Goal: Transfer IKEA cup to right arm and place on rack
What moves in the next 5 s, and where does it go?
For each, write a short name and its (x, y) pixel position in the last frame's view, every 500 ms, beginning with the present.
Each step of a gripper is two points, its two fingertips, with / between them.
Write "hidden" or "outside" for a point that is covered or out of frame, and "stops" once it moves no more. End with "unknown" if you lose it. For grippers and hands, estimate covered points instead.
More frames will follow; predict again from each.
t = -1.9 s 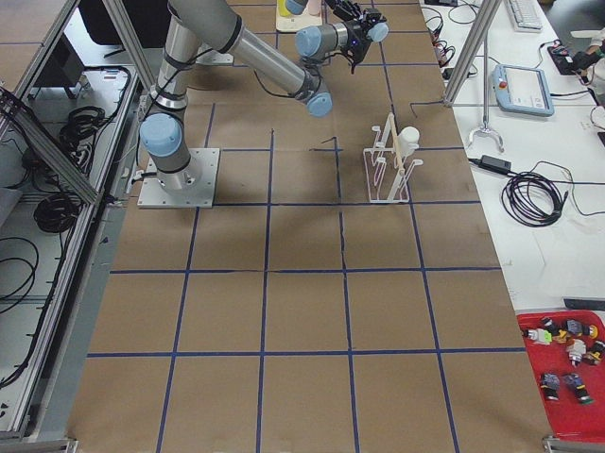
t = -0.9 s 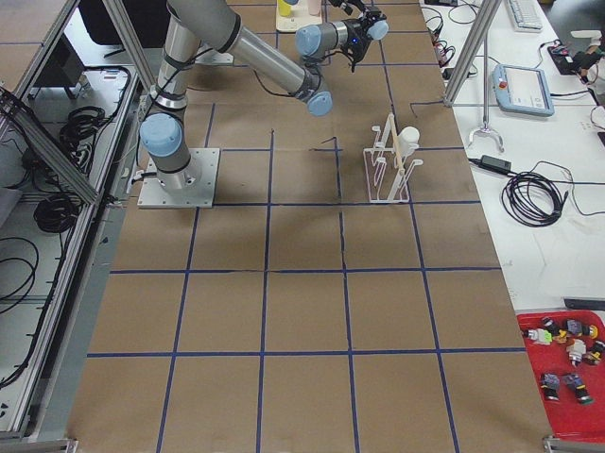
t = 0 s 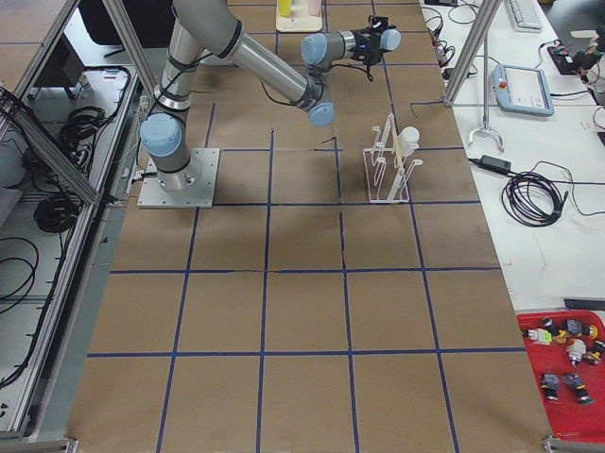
light blue cup: (389, 42) (402, 65) (416, 89) (425, 119) (431, 138) (433, 146) (431, 150) (426, 153) (423, 157) (419, 163) (415, 169)
robot's right gripper: (396, 29)/(393, 50) (408, 49)/(412, 68) (422, 78)/(429, 93) (433, 111)/(438, 125) (442, 130)/(447, 144) (443, 138)/(448, 152) (439, 141)/(444, 156) (434, 144)/(439, 159) (433, 146)/(438, 160) stops

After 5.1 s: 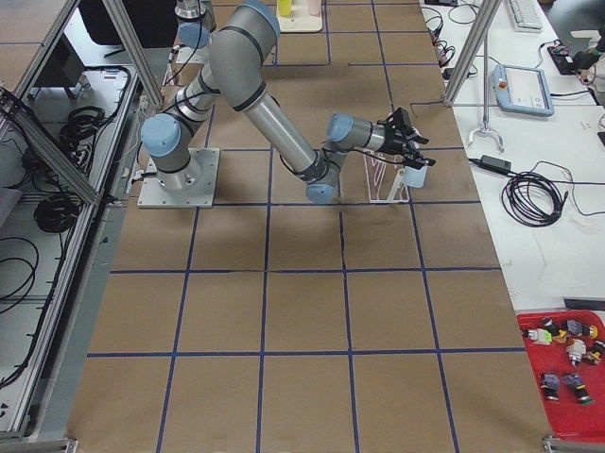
robot's right gripper: (430, 143)/(436, 163) (433, 133)/(439, 153) (430, 101)/(437, 121) (406, 76)/(412, 94) (370, 73)/(375, 91) (331, 68)/(333, 87) (309, 61)/(308, 80) (301, 51)/(301, 69) (301, 53)/(300, 71) stops

